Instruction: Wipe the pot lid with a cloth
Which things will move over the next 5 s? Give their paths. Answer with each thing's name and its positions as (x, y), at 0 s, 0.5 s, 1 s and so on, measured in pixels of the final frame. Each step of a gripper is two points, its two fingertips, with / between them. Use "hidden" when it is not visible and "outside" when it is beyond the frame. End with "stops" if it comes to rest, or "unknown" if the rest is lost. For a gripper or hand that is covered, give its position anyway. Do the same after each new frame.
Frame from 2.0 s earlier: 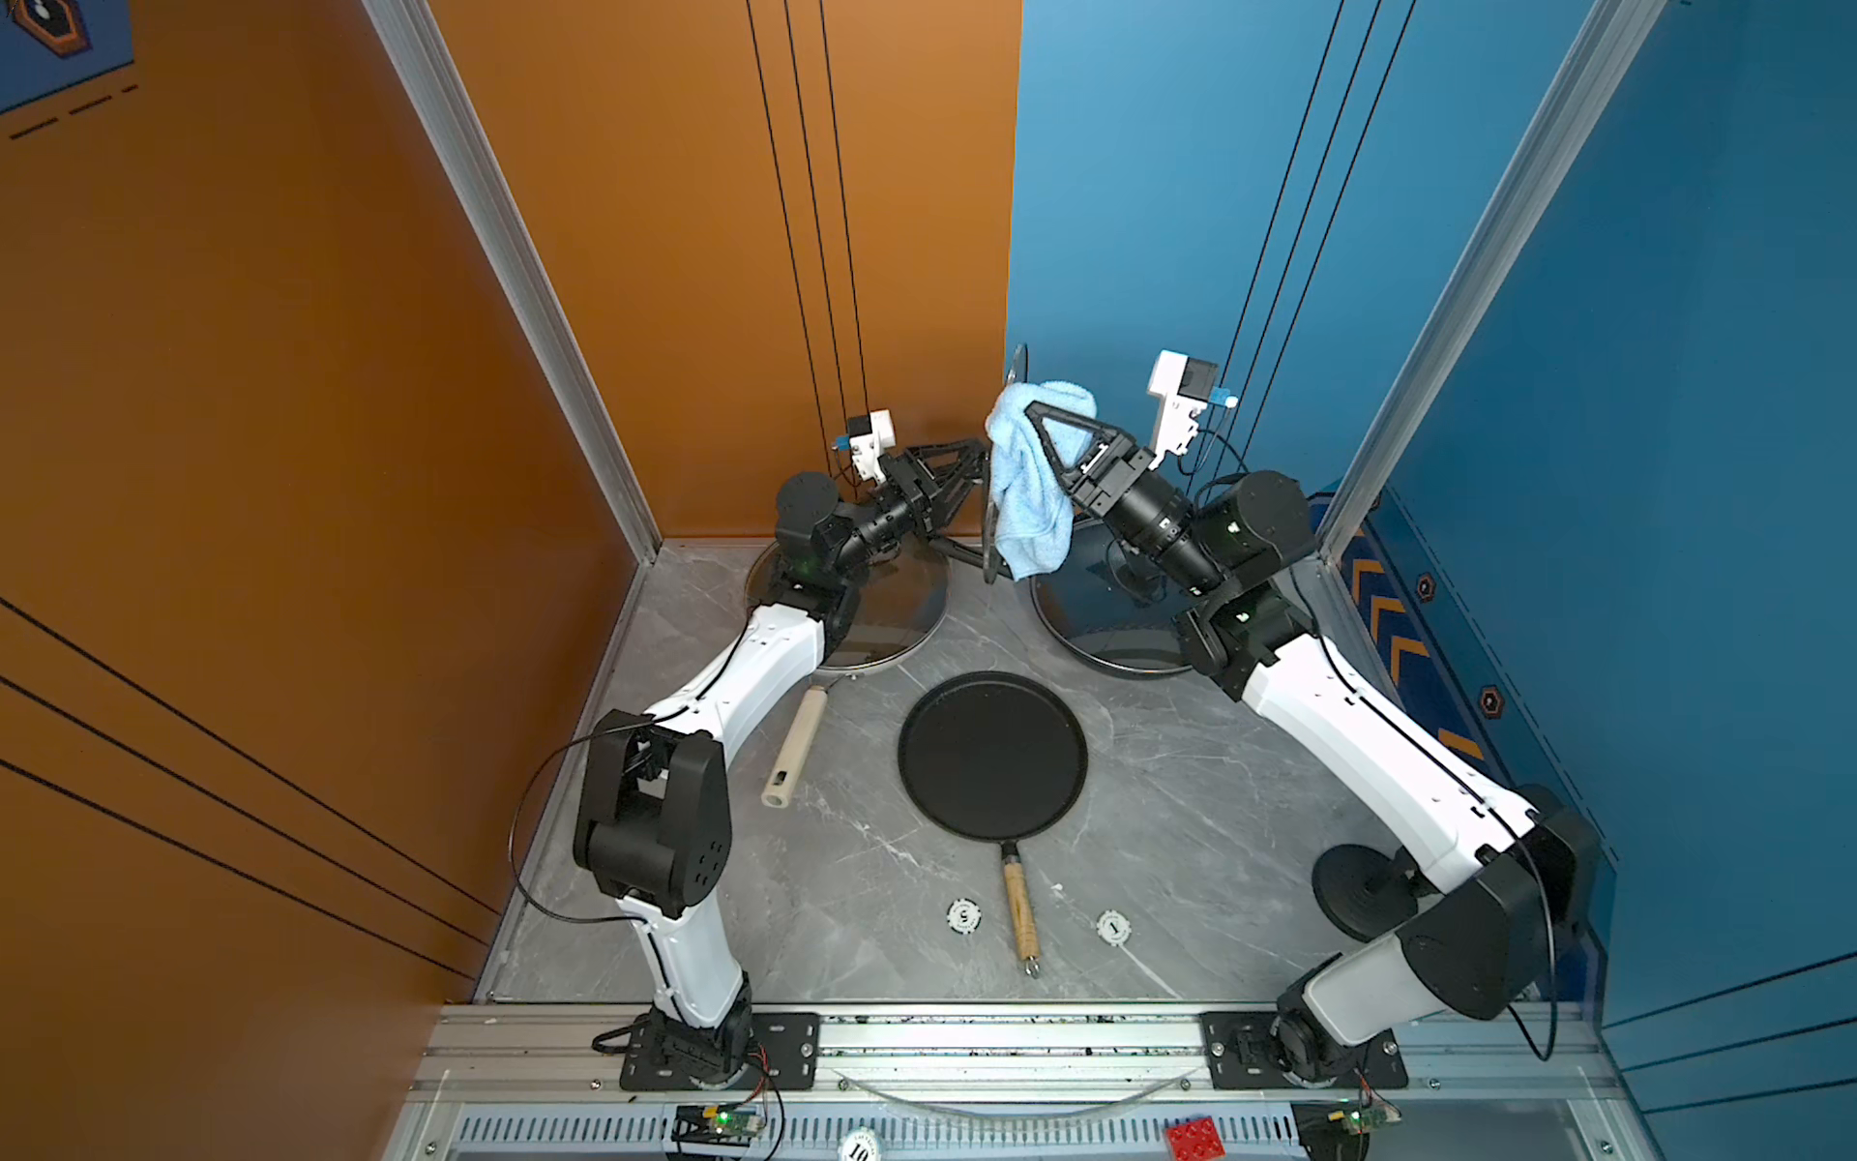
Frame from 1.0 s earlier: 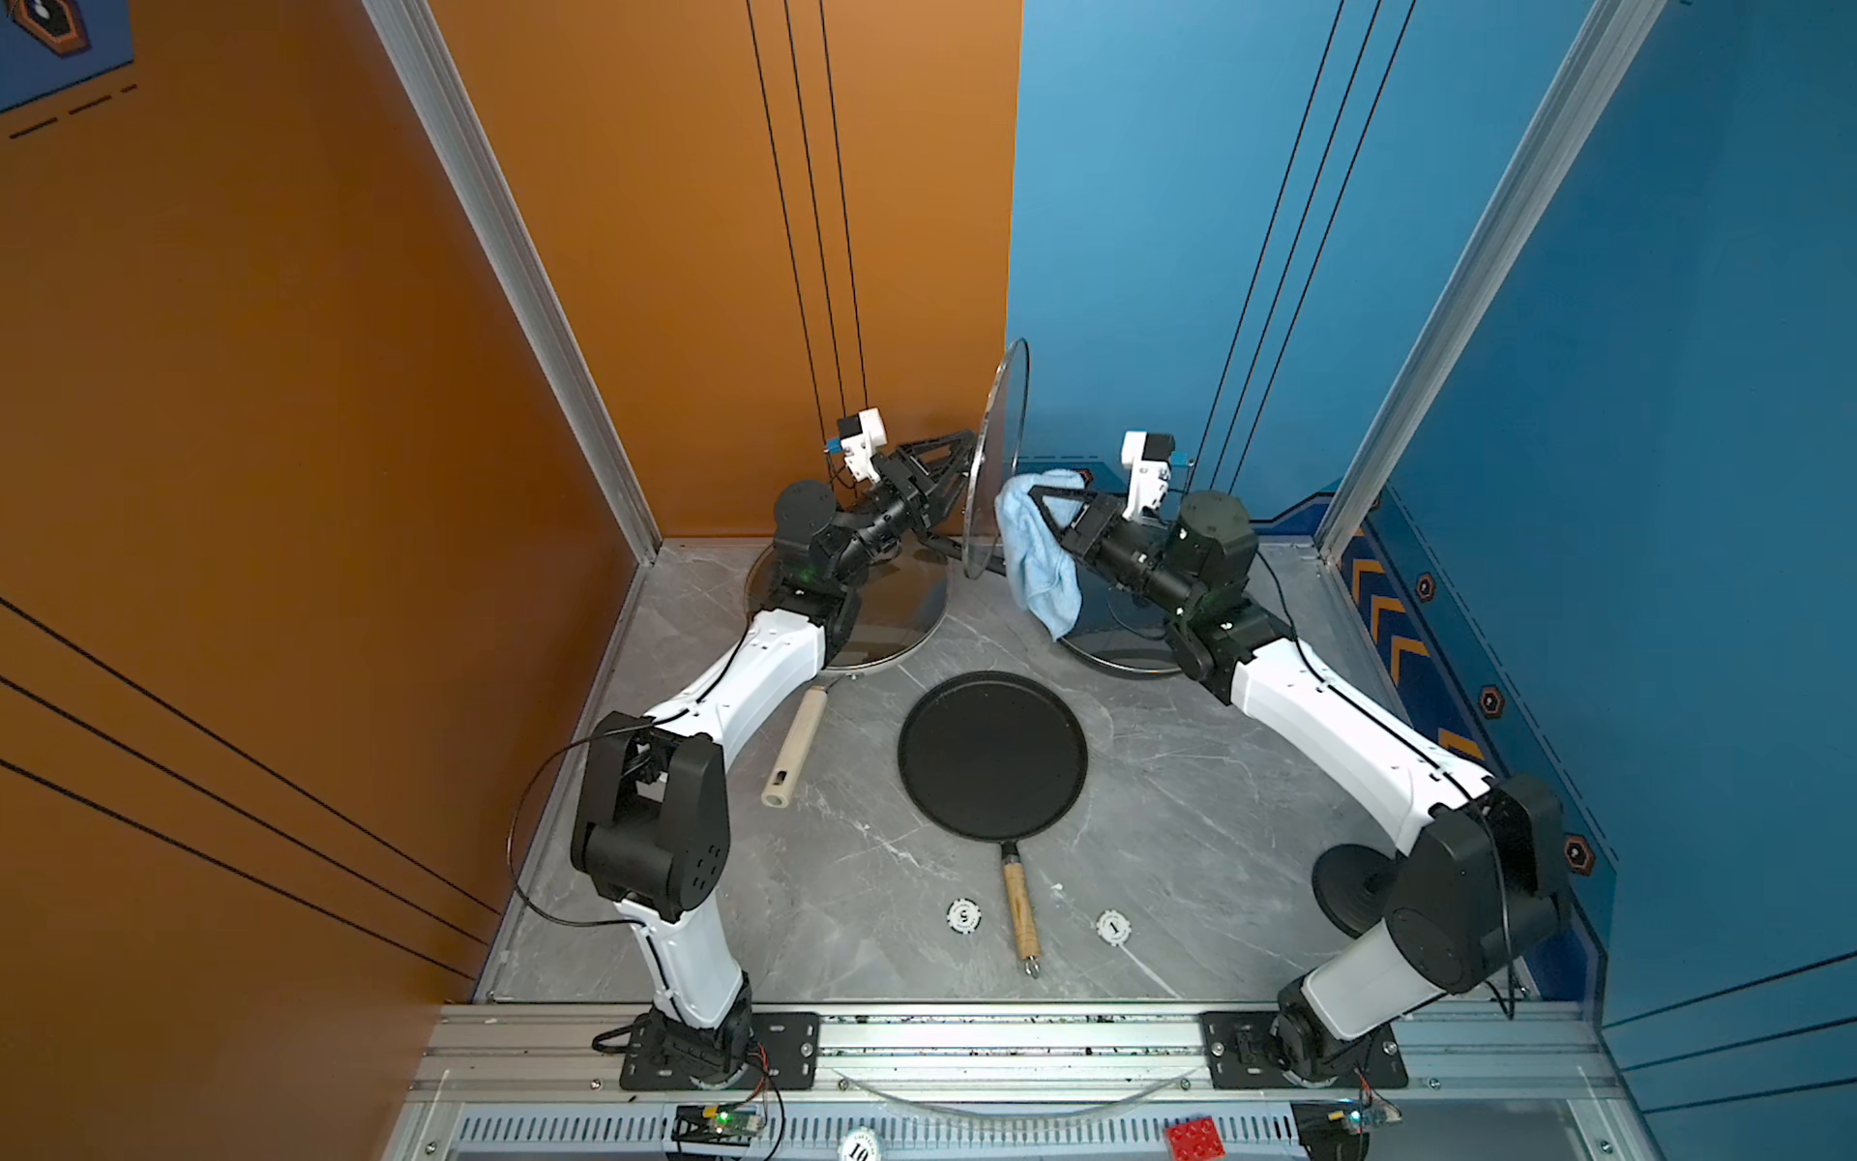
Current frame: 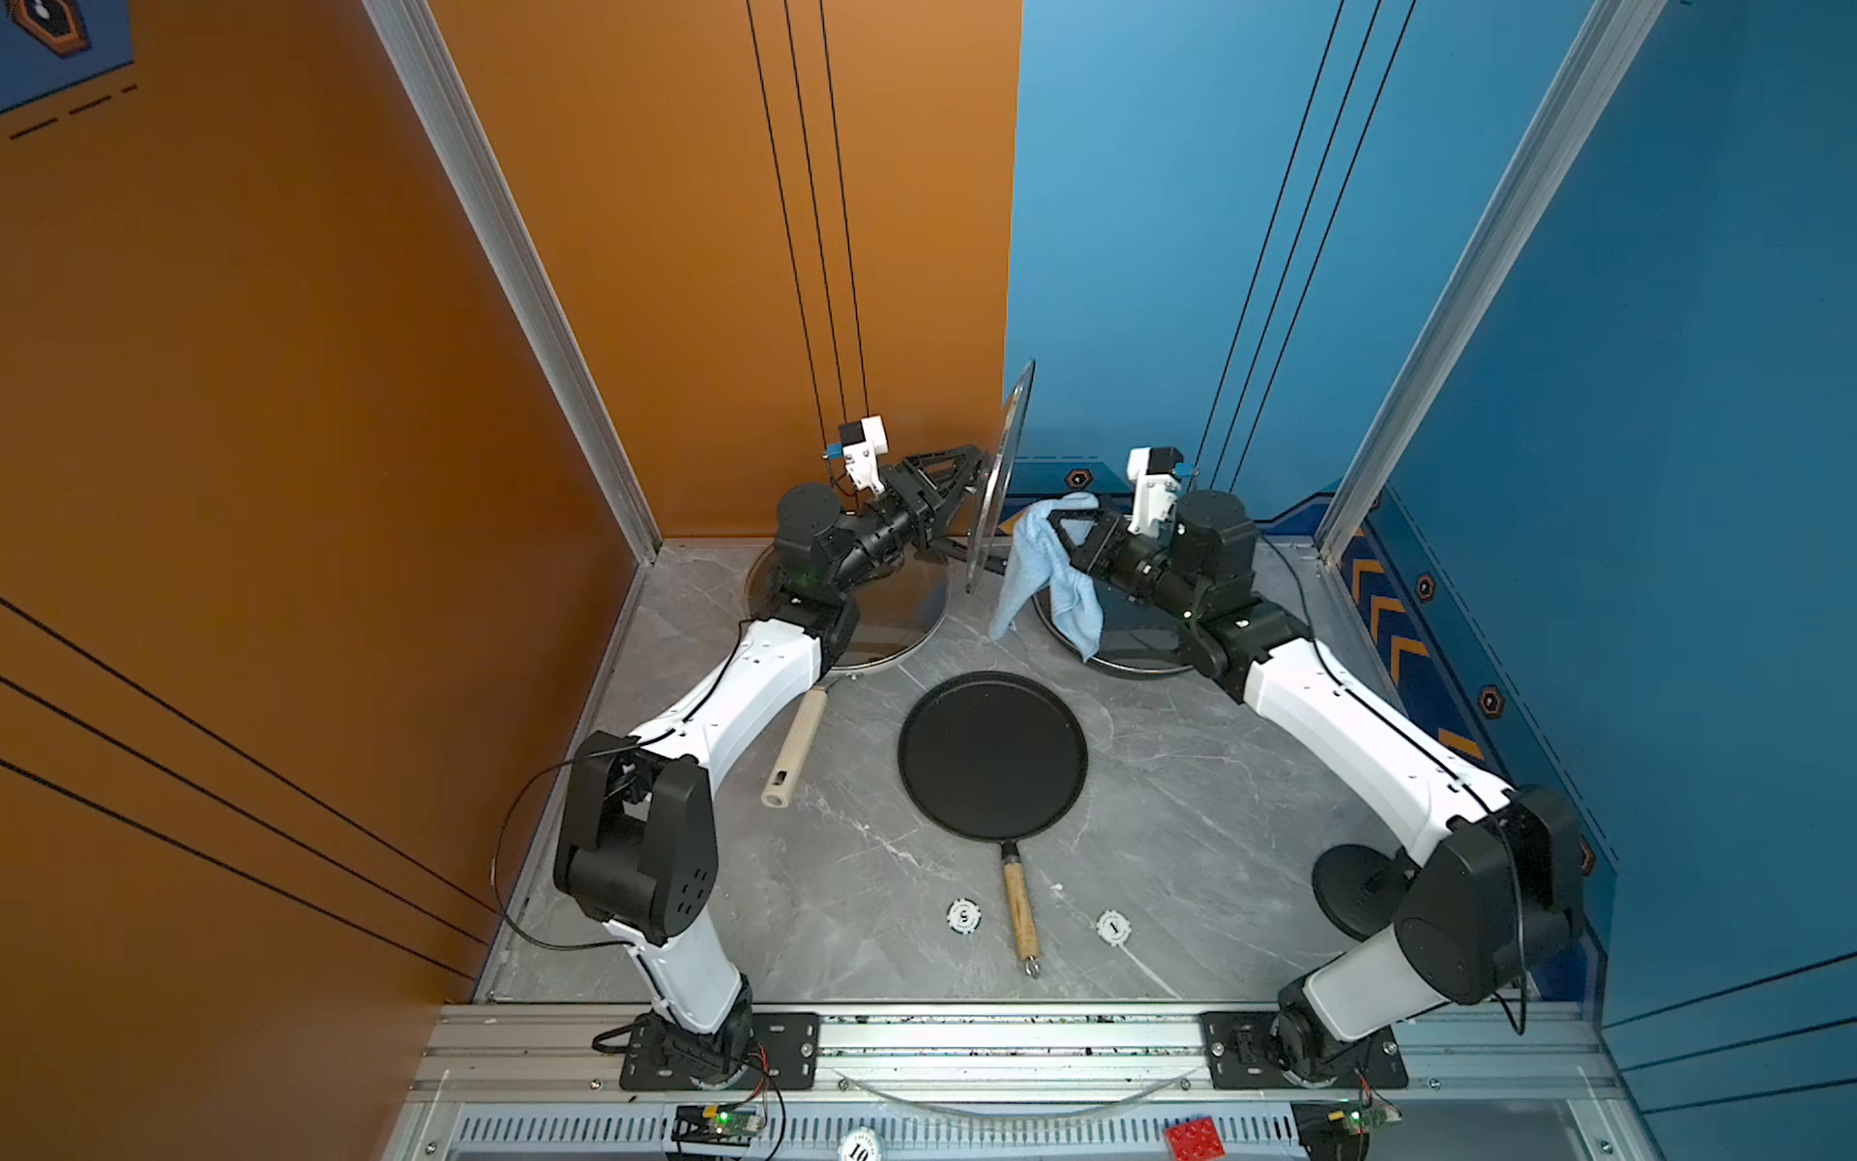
light blue cloth: (1048, 569) (1193, 517) (1048, 636) (1050, 685) (1056, 580) (1079, 601) (1063, 642) (1116, 617) (1125, 603) (1161, 596) (1148, 604)
small glass lid with knob: (1001, 476) (1027, 580) (960, 610) (943, 595) (986, 633) (978, 627) (962, 594) (971, 595) (985, 585) (1002, 553) (980, 549)
robot's left gripper: (979, 467)/(979, 452) (999, 548)/(1022, 544) (930, 576)/(958, 579) (951, 577)/(979, 586) (987, 588)/(1014, 601) (971, 581)/(998, 591) (969, 551)/(997, 559) (976, 555)/(1003, 563) (983, 543)/(1010, 549) (983, 509)/(1009, 514) (951, 511)/(977, 515)
robot's right gripper: (1052, 515)/(1056, 517) (1187, 455)/(1193, 455) (1015, 590)/(1020, 590) (1002, 628)/(1008, 628) (1002, 540)/(1007, 541) (1054, 554)/(1058, 555) (1025, 591)/(1030, 592) (1100, 566)/(1105, 567) (1102, 554)/(1107, 555) (1151, 544)/(1157, 545) (1141, 577)/(1147, 578)

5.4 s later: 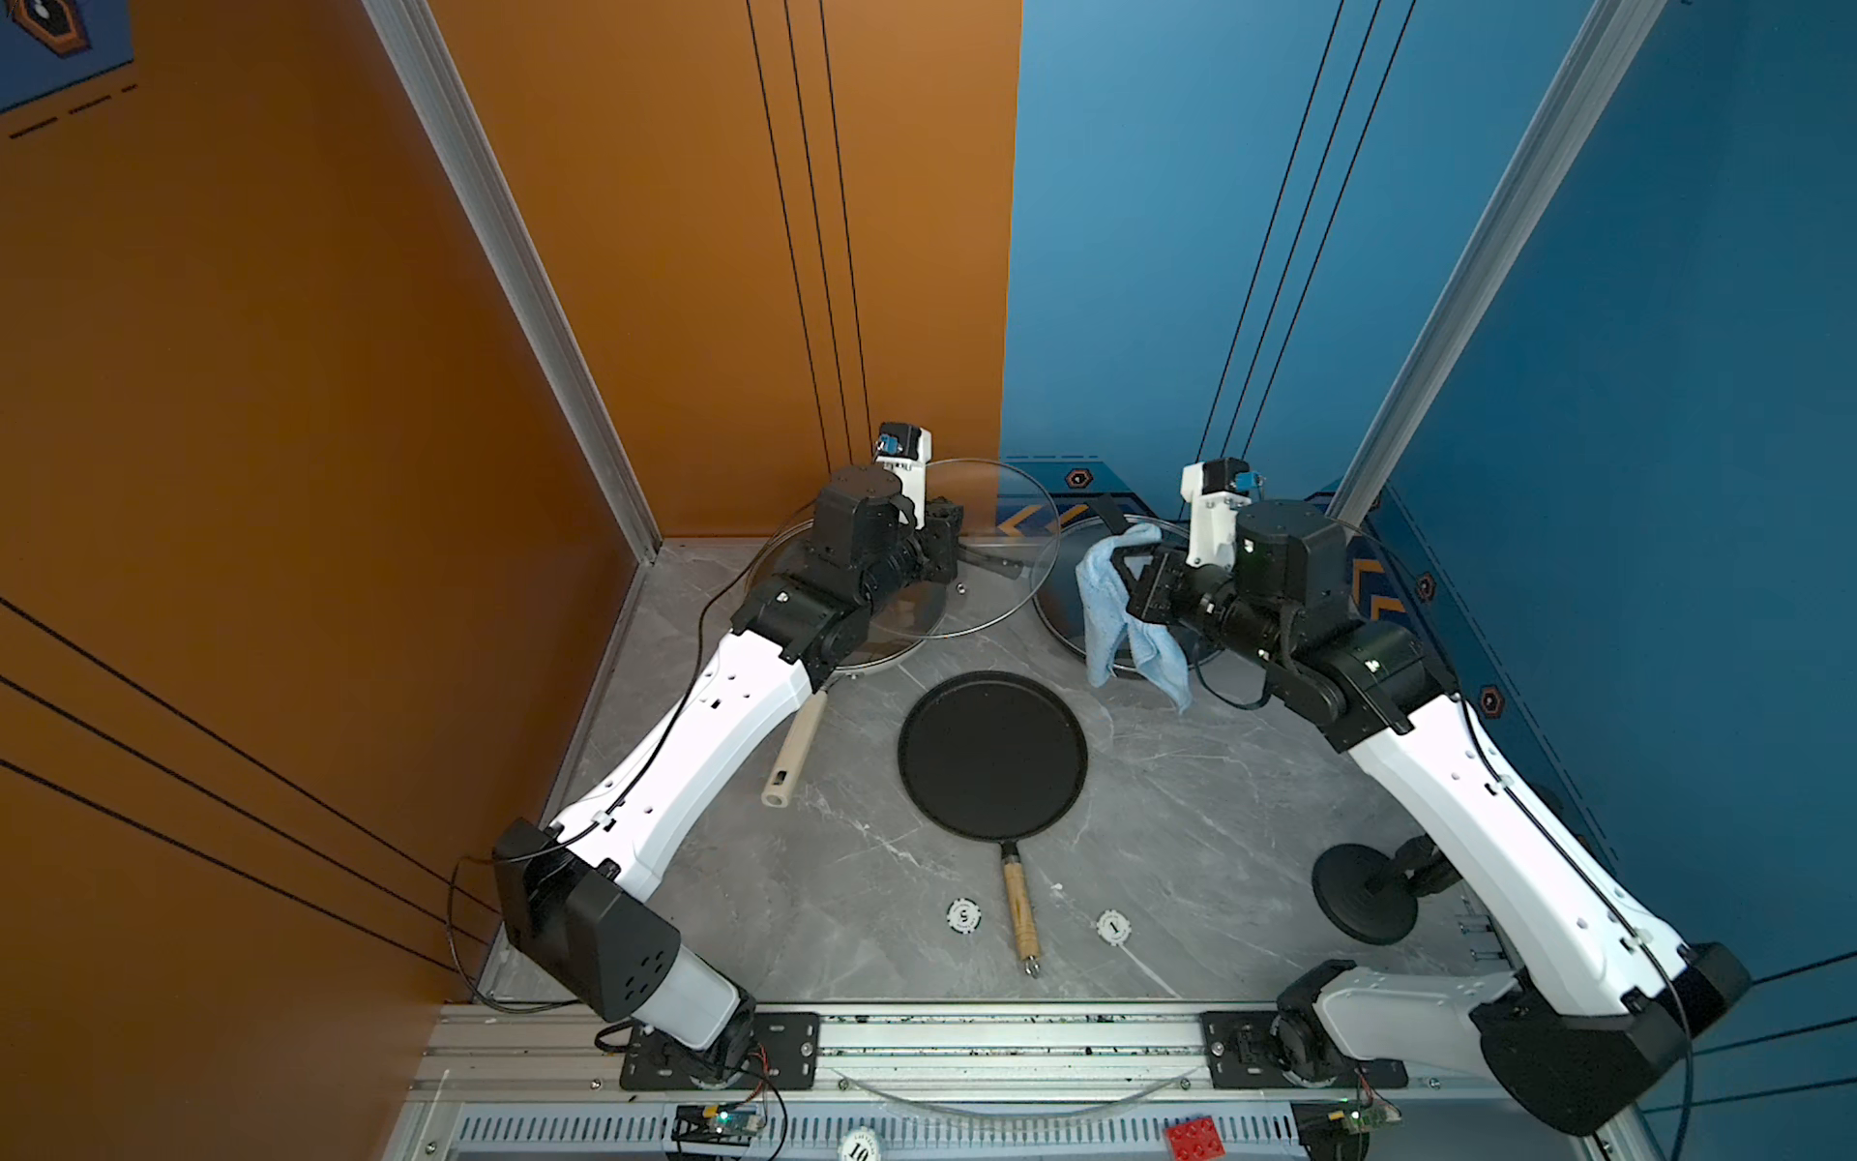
light blue cloth: (1132, 612) (1053, 566) (1024, 607) (1038, 563) (1013, 576) (1018, 580) (1009, 629) (1165, 679) (1295, 669) (1328, 680) (1341, 700)
small glass lid with knob: (957, 549) (946, 575) (943, 595) (946, 592) (946, 599) (943, 588) (934, 591) (929, 583) (966, 697) (983, 737) (992, 752)
robot's left gripper: (934, 509)/(961, 512) (949, 532)/(974, 536) (940, 555)/(965, 560) (931, 540)/(957, 548) (933, 570)/(957, 579) (929, 546)/(954, 554) (913, 550)/(937, 555) (906, 541)/(929, 545) (954, 651)/(979, 659) (965, 709)/(988, 714) (986, 713)/(1008, 715)
robot's right gripper: (1113, 557)/(1119, 558) (1023, 515)/(1029, 515) (996, 565)/(1003, 565) (997, 491)/(1003, 492) (996, 541)/(1002, 541) (1018, 521)/(1024, 521) (970, 605)/(977, 605) (1140, 619)/(1148, 620) (1310, 604)/(1318, 607) (1326, 632)/(1335, 634) (1347, 640)/(1355, 643)

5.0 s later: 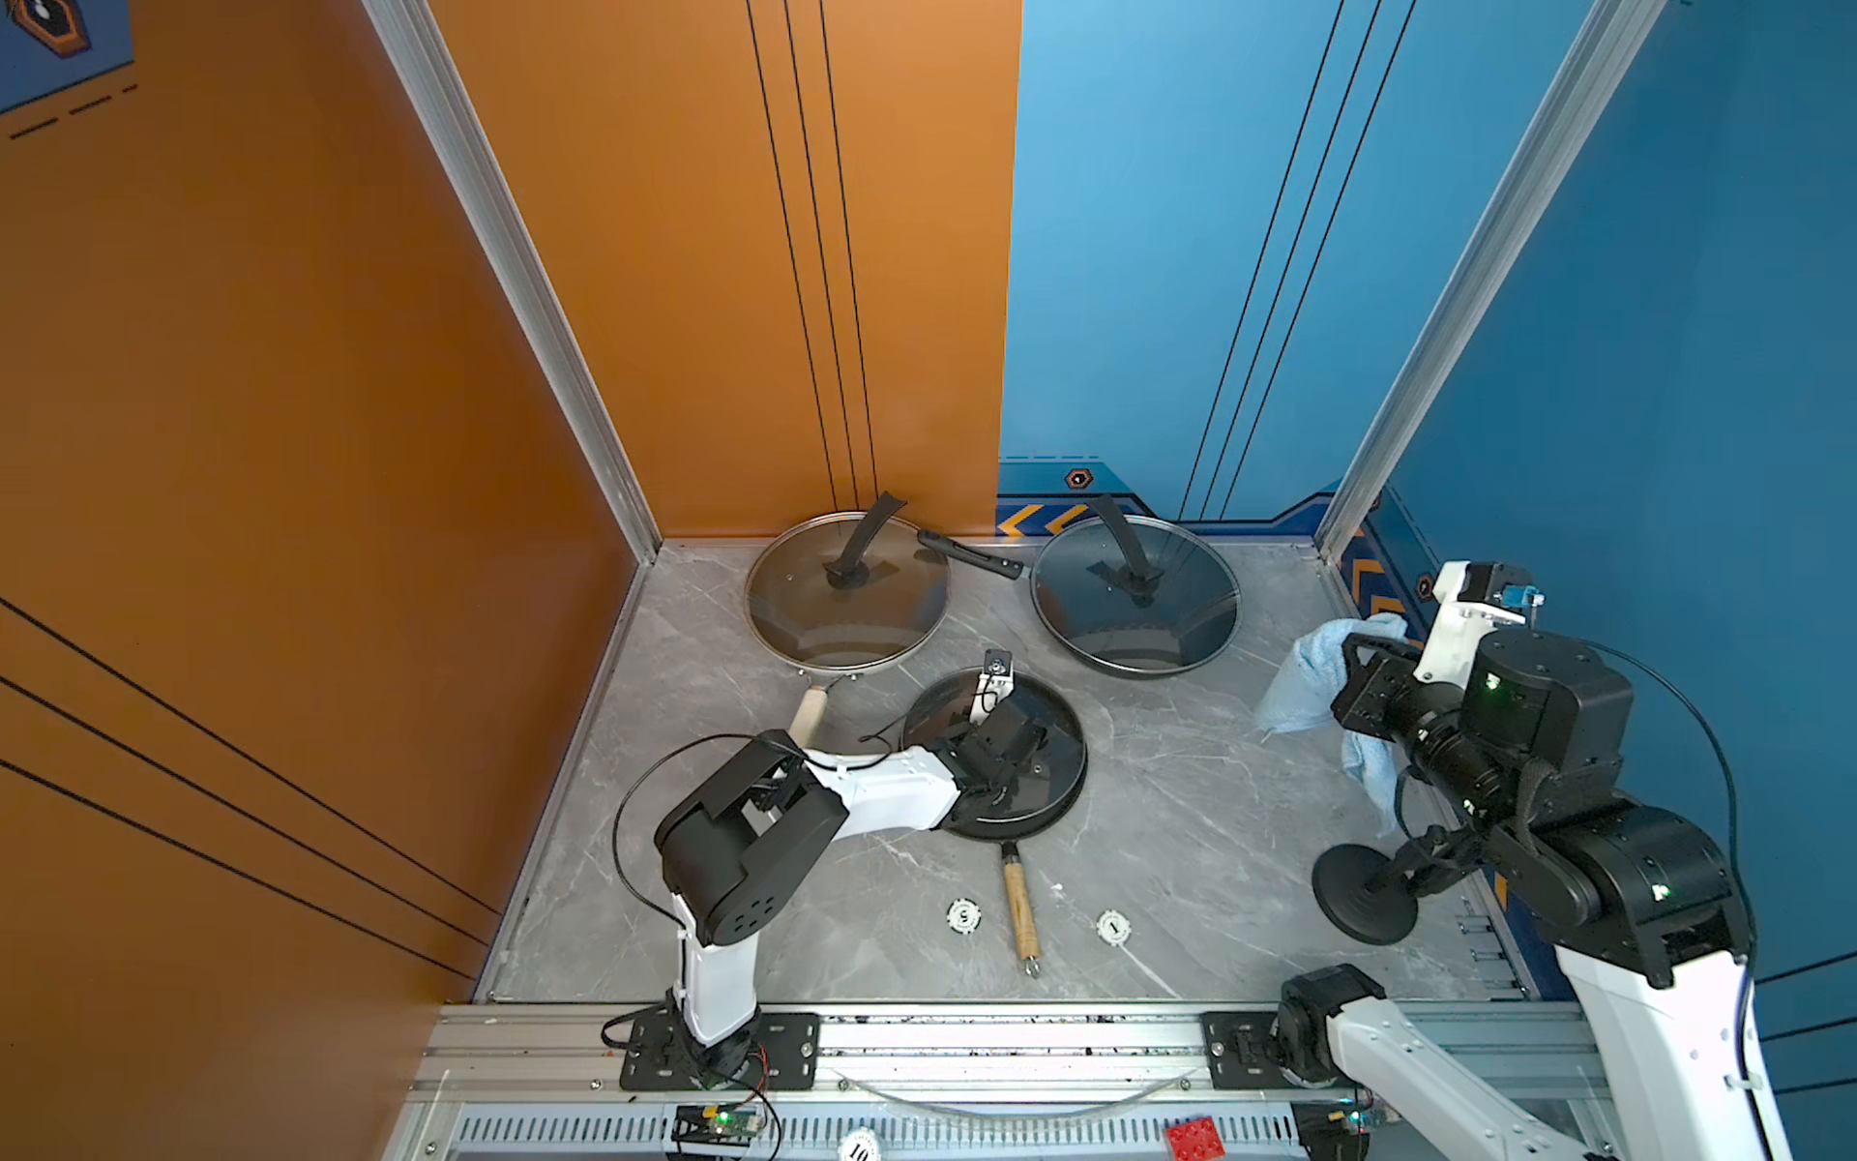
light blue cloth: (1341, 700) (1348, 695) (1349, 694) (1349, 694) (1349, 694) (1340, 691) (1261, 647) (1165, 605) (1098, 582) (1058, 571) (1027, 575)
robot's left gripper: (986, 713)/(1008, 715) (986, 720)/(1008, 722) (984, 729)/(1007, 729) (979, 732)/(1005, 732) (978, 732)/(1002, 732) (969, 720)/(1022, 722) (980, 600)/(1052, 602) (1039, 572)/(1094, 581) (1056, 552)/(1091, 559) (1057, 564)/(1088, 577) (1039, 573)/(1049, 576)
robot's right gripper: (1347, 640)/(1355, 643) (1345, 638)/(1354, 641) (1349, 637)/(1359, 640) (1353, 637)/(1364, 640) (1355, 637)/(1366, 640) (1349, 636)/(1360, 639) (1272, 596)/(1282, 600) (1163, 541)/(1171, 545) (1081, 539)/(1088, 543) (1031, 513)/(1036, 517) (1014, 517)/(1024, 525)

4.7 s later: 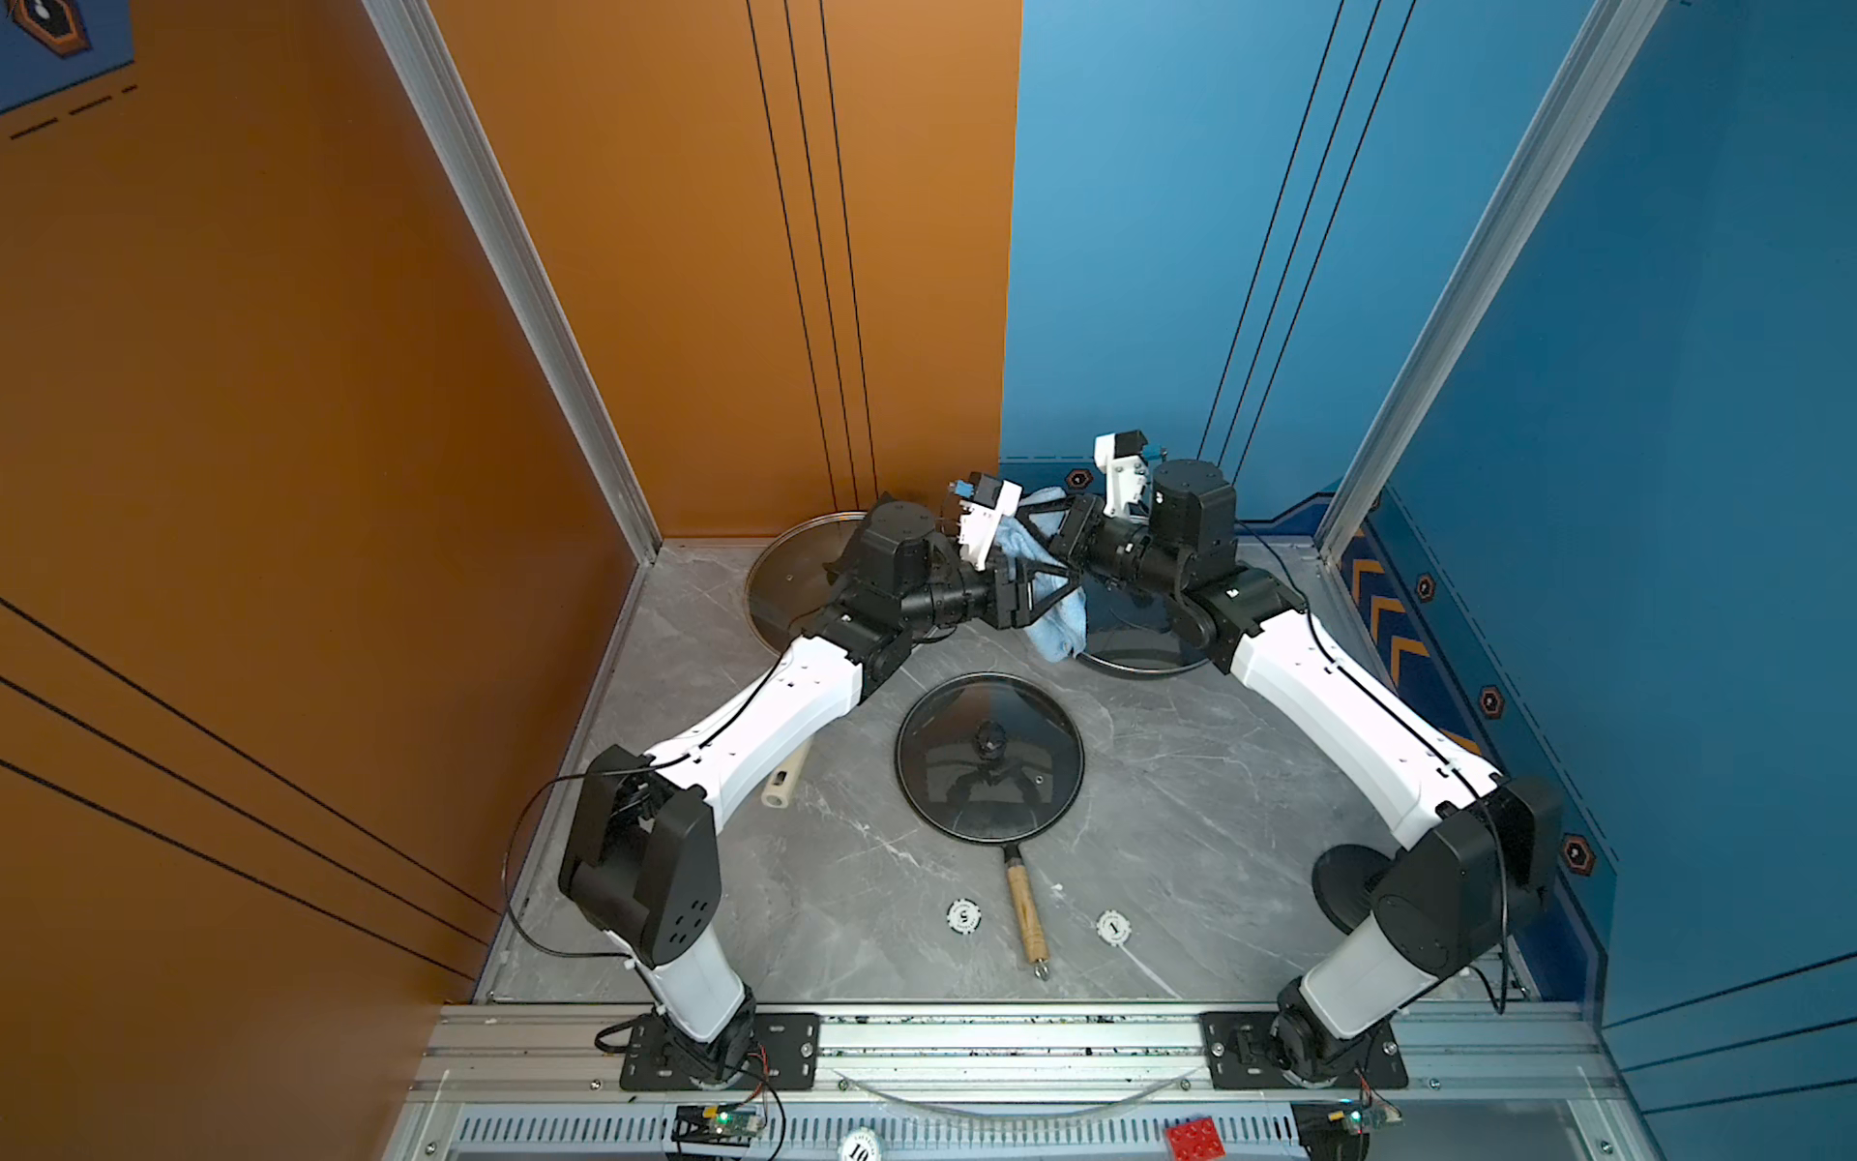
light blue cloth: (1048, 569) (1014, 572) (981, 566) (996, 575) (1018, 540) (1018, 526) (1012, 528) (997, 532) (977, 539) (957, 546) (960, 549)
large glass lid with black handle: (1134, 592) (1134, 592) (1134, 592) (1134, 592) (1134, 592) (1134, 591) (1128, 581) (1131, 571) (1140, 561) (1148, 550) (1117, 551)
robot's left gripper: (1056, 570)/(1080, 580) (1024, 570)/(1030, 572) (981, 569)/(987, 569) (998, 574)/(1005, 575) (1025, 532)/(1032, 533) (1027, 523)/(1035, 524) (1021, 520)/(1028, 521) (1014, 521)/(1022, 522) (1013, 521)/(1020, 522) (983, 552)/(990, 553) (958, 550)/(965, 551)
robot's right gripper: (1016, 514)/(1022, 518) (1028, 518)/(1049, 531) (1140, 517)/(1195, 543) (1125, 564)/(1185, 567) (1122, 581)/(1168, 581) (1128, 571)/(1159, 572) (1122, 559)/(1154, 559) (1117, 546)/(1149, 548) (1118, 542)/(1137, 543) (1140, 536)/(1159, 541) (1138, 516)/(1142, 534)

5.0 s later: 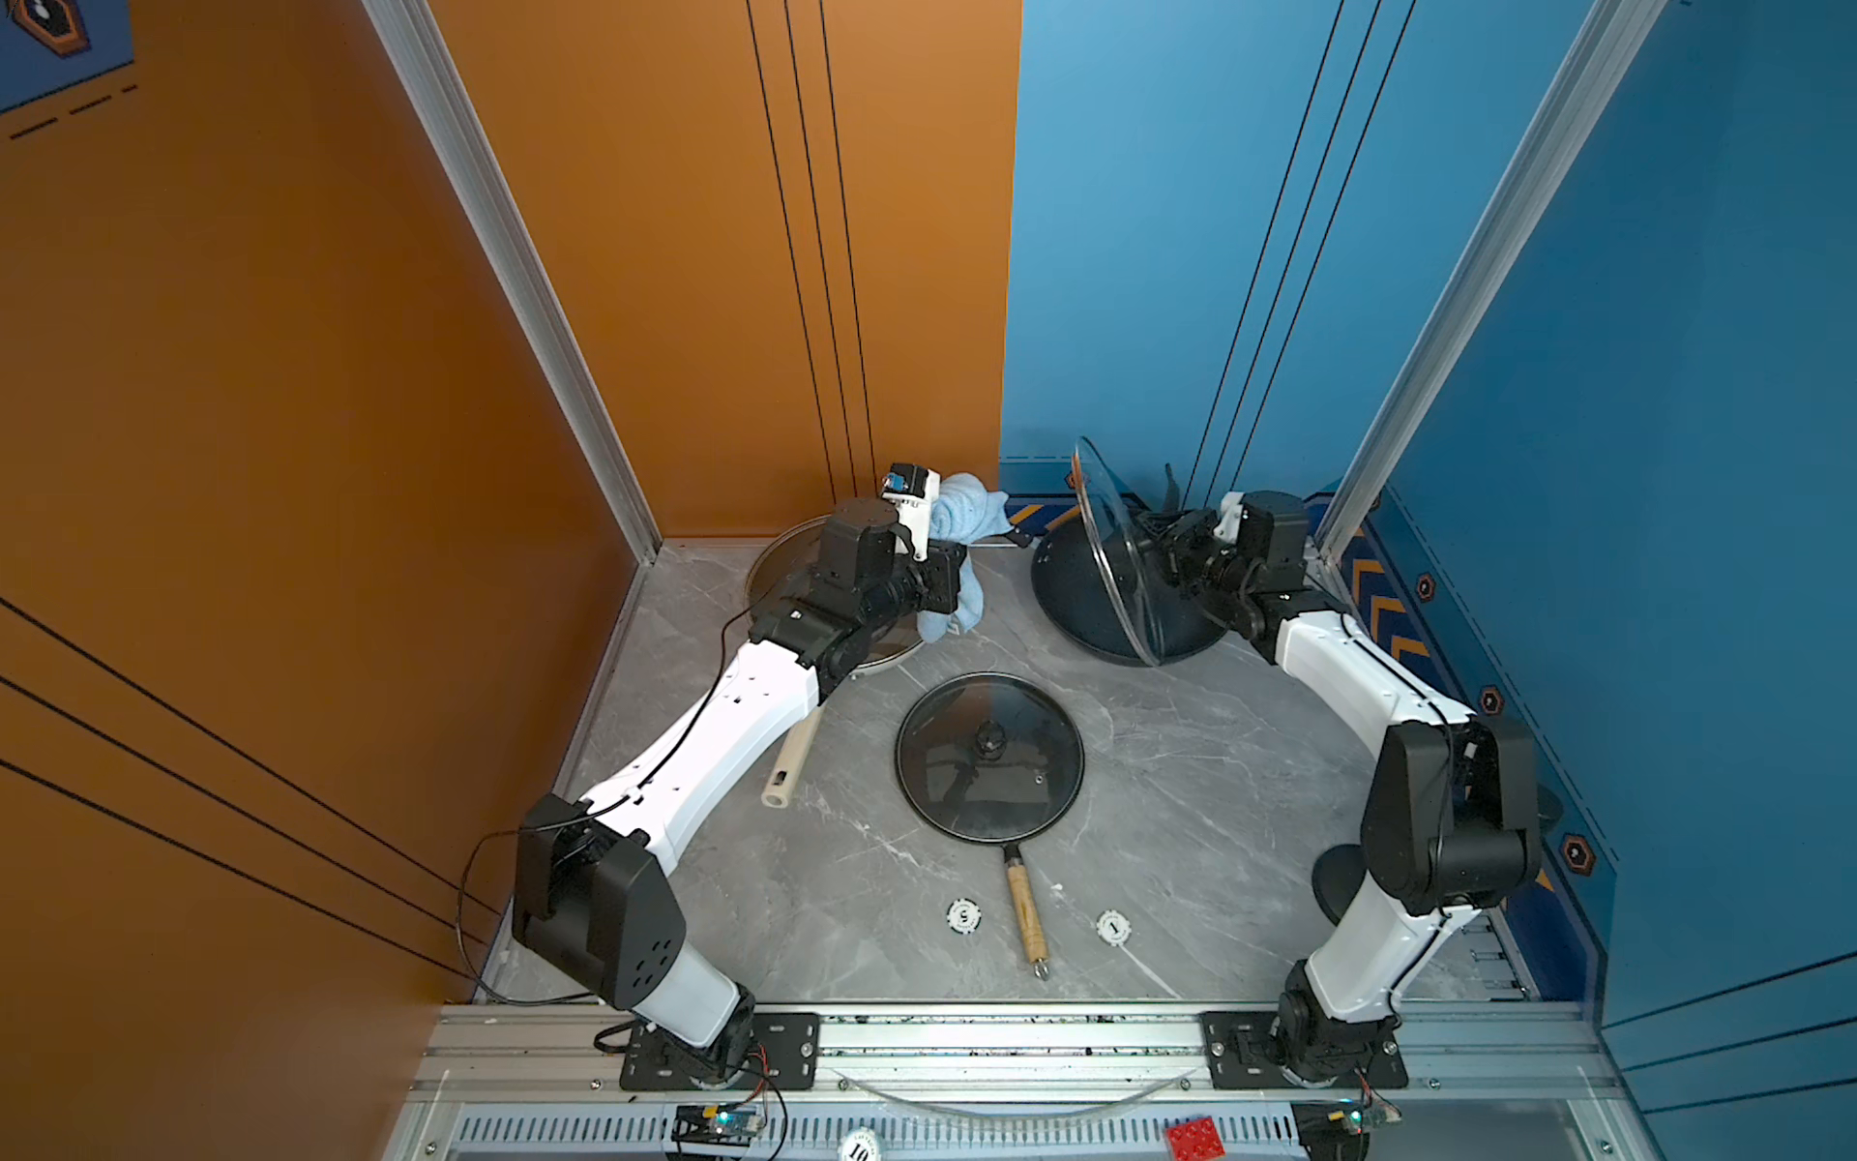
light blue cloth: (960, 549) (987, 530) (1013, 473) (980, 482) (987, 477) (1052, 450) (1010, 486) (1026, 489) (1086, 458) (1082, 516) (1025, 497)
large glass lid with black handle: (1117, 551) (1024, 536) (1004, 517) (1042, 479) (1061, 456) (1052, 458) (1075, 455) (1086, 449) (1054, 445) (1095, 421) (1093, 431)
robot's left gripper: (958, 550)/(965, 551) (992, 542)/(1000, 545) (1023, 469)/(1030, 471) (959, 457)/(964, 455) (1025, 464)/(1033, 463) (1092, 449)/(1101, 450) (1019, 497)/(1026, 496) (1033, 513)/(1042, 514) (1117, 467)/(1129, 471) (1104, 547)/(1114, 549) (1022, 505)/(1031, 504)
robot's right gripper: (1138, 516)/(1142, 534) (1027, 500)/(1023, 518) (1002, 486)/(995, 505) (1042, 436)/(1029, 454) (1071, 423)/(1057, 441) (1062, 425)/(1048, 442) (1088, 423)/(1073, 441) (1108, 411)/(1093, 430) (1060, 414)/(1047, 434) (1111, 382)/(1095, 398) (1110, 399)/(1094, 417)

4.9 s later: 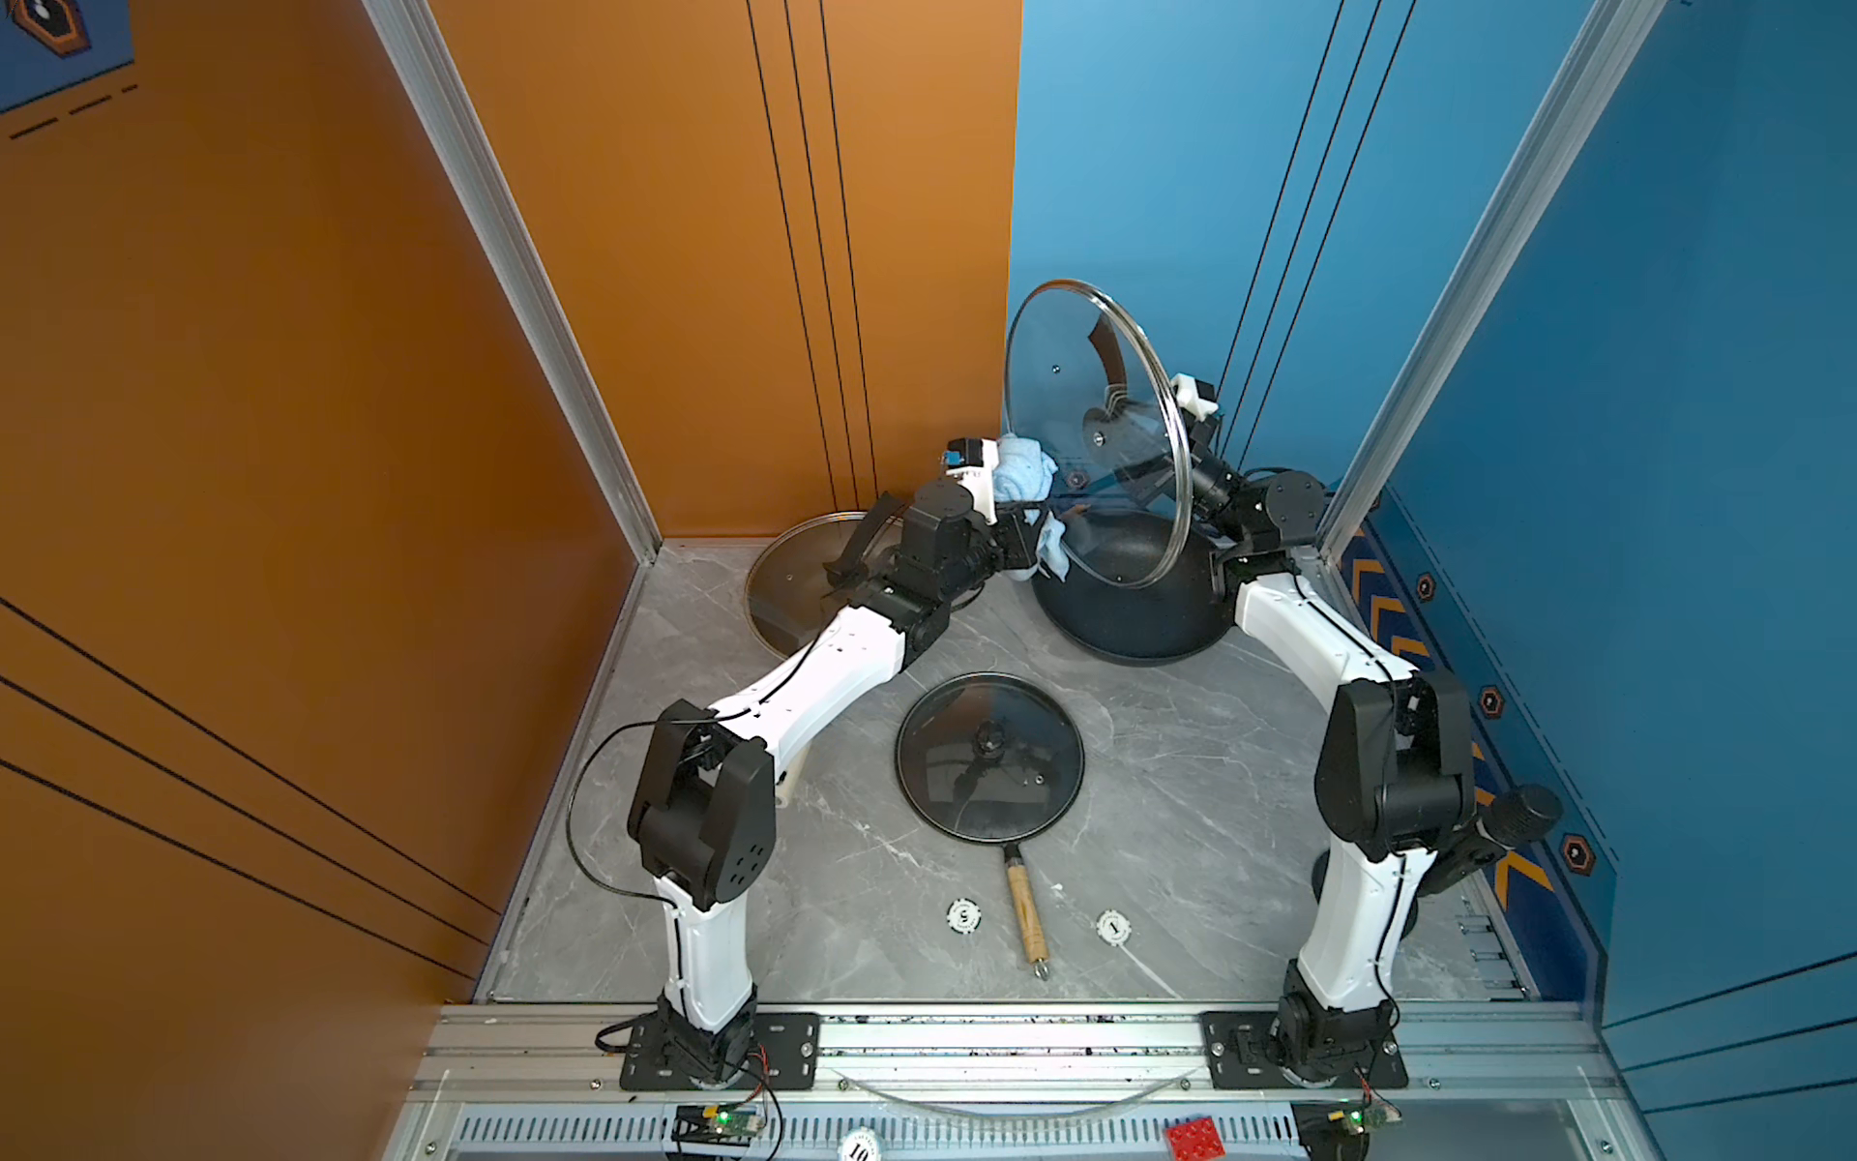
light blue cloth: (1024, 502) (1030, 479) (966, 483) (902, 486) (931, 526) (1023, 591) (1008, 559) (1016, 540) (1006, 537) (939, 502) (1097, 510)
large glass lid with black handle: (1097, 432) (1077, 427) (1063, 458) (1050, 490) (1059, 511) (1083, 525) (1096, 552) (1077, 586) (1079, 598) (1085, 628) (1026, 673)
robot's left gripper: (1034, 508)/(1043, 507) (1045, 467)/(1059, 468) (1013, 440)/(1027, 440) (946, 518)/(961, 518) (877, 533)/(896, 532) (1050, 604)/(1066, 609) (979, 531)/(991, 531) (1024, 520)/(1036, 520) (1000, 527)/(1008, 523) (937, 485)/(949, 482) (1104, 521)/(1113, 524)
robot's right gripper: (1109, 399)/(1094, 417) (1085, 392)/(1070, 410) (1053, 412)/(1041, 429) (1061, 413)/(1061, 425) (1057, 506)/(1080, 505) (1085, 488)/(1108, 495) (1082, 517)/(1106, 515) (1059, 555)/(1083, 546) (1063, 568)/(1086, 558) (1055, 607)/(1072, 587) (988, 668)/(991, 641)

